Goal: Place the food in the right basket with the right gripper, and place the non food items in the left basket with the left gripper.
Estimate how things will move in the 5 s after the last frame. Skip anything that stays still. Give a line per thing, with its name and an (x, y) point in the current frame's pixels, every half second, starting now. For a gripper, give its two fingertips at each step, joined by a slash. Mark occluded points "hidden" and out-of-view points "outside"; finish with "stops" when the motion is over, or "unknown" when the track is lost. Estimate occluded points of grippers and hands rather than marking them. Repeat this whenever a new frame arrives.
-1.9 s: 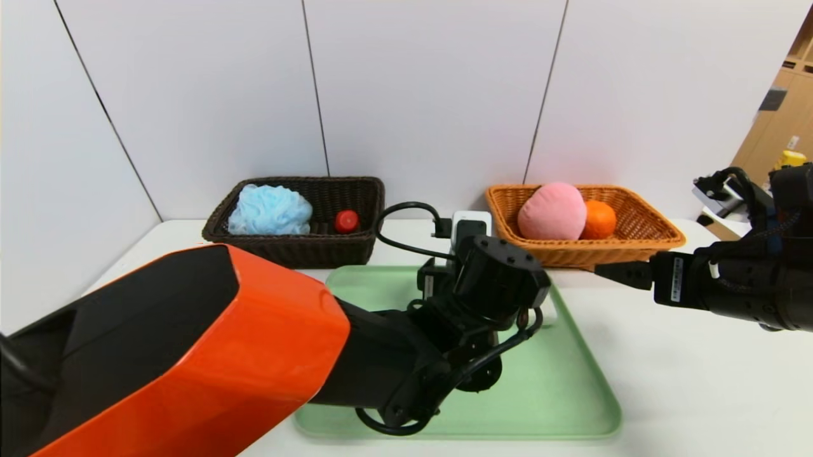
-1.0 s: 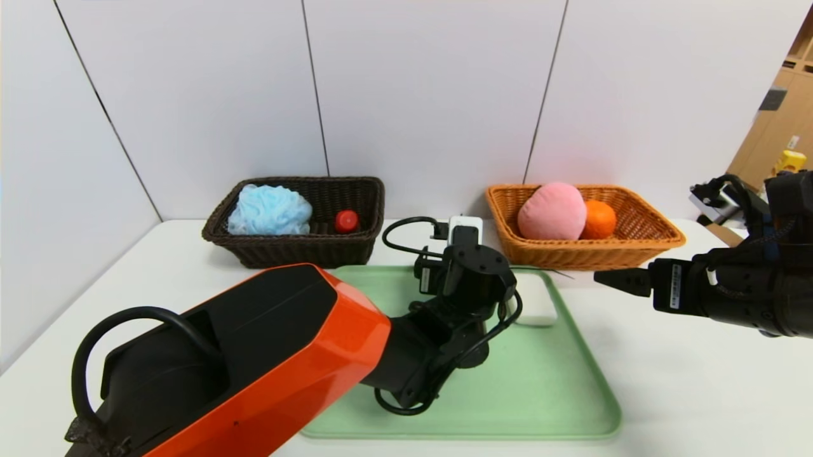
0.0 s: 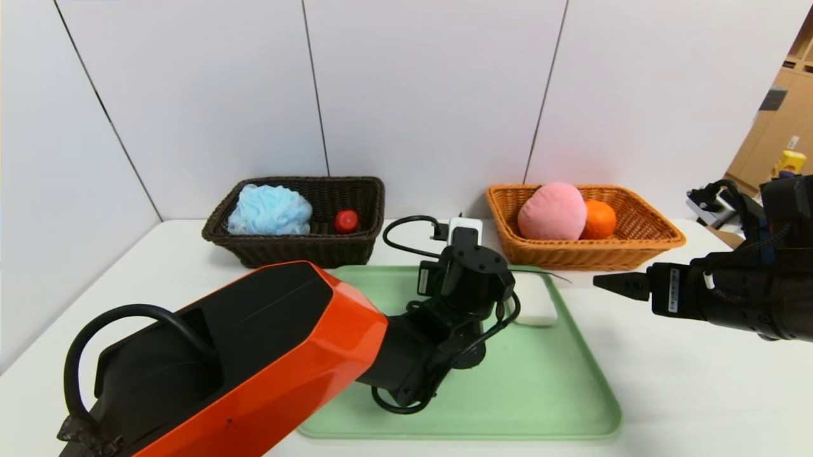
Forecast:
black cosmetic tube: hidden hidden hidden (302, 142) (310, 185) (316, 205) (319, 212) stops
robot's left gripper: (450, 255)/(466, 257) (447, 230)/(464, 233) (360, 145)/(380, 146) (300, 151)/(316, 151) (309, 182)/(323, 183) (315, 196)/(328, 197) (305, 194)/(339, 195) (331, 180)/(384, 177) (405, 219)/(469, 221) (464, 248)/(531, 257) (485, 261)/(550, 278)
robot's right gripper: (607, 284)/(671, 290) (608, 287)/(671, 293) (603, 285)/(665, 290) (600, 284)/(662, 289) (597, 287)/(659, 292) (593, 290)/(654, 294) (590, 291)/(652, 296) (593, 275)/(655, 281) (608, 270)/(672, 279) (614, 279)/(679, 290) (618, 286)/(682, 298)

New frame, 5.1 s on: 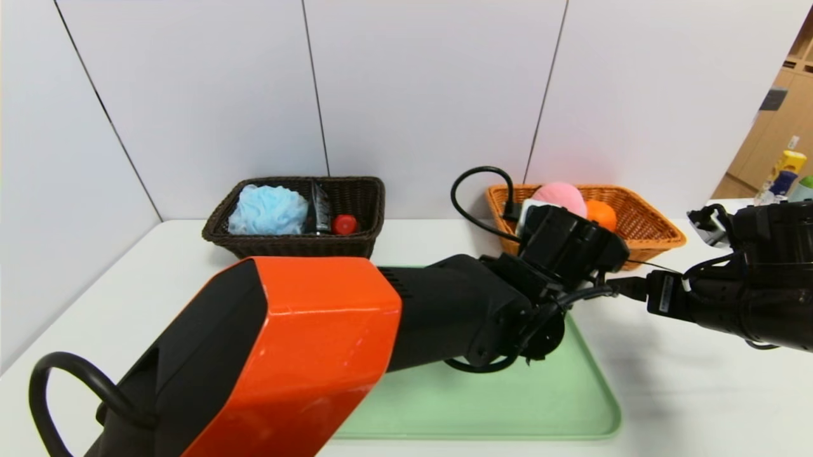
robot's left gripper: (491, 264)/(556, 283) (503, 284)/(568, 307) (495, 289)/(557, 310) (481, 286)/(541, 308) (501, 279)/(569, 301) (493, 267)/(559, 285) (491, 277)/(556, 298) (494, 281)/(557, 302) (492, 286)/(553, 308) (489, 286)/(547, 308) (489, 287)/(544, 309)
robot's right gripper: (619, 288)/(683, 301) (621, 298)/(686, 311) (622, 298)/(687, 311) (622, 303)/(687, 316) (622, 313)/(687, 326) (620, 312)/(684, 325) (619, 317)/(683, 330) (620, 319)/(684, 331) stops

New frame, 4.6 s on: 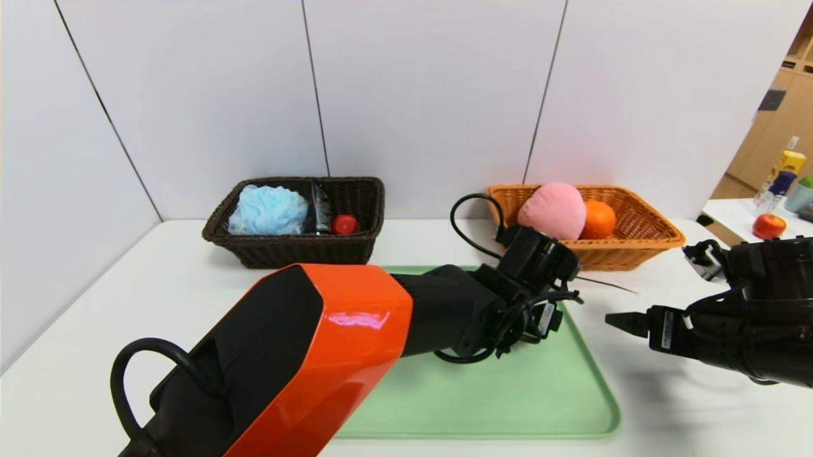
robot's left gripper: (489, 286)/(547, 308) (493, 288)/(539, 307) (499, 290)/(533, 303) (498, 280)/(537, 290) (474, 245)/(519, 253) (347, 160)/(385, 159) (321, 169)/(351, 170) (333, 191)/(365, 192) (322, 179)/(365, 180) (225, 126)/(299, 134) outside/(34, 274)
robot's right gripper: (619, 323)/(683, 336) (618, 324)/(682, 337) (618, 324)/(682, 336) (619, 322)/(683, 335) (621, 320)/(685, 333) (618, 319)/(682, 331) (616, 316)/(679, 328) (614, 305)/(677, 317) (616, 303)/(679, 315) (639, 316)/(706, 317) (723, 316)/(804, 310)

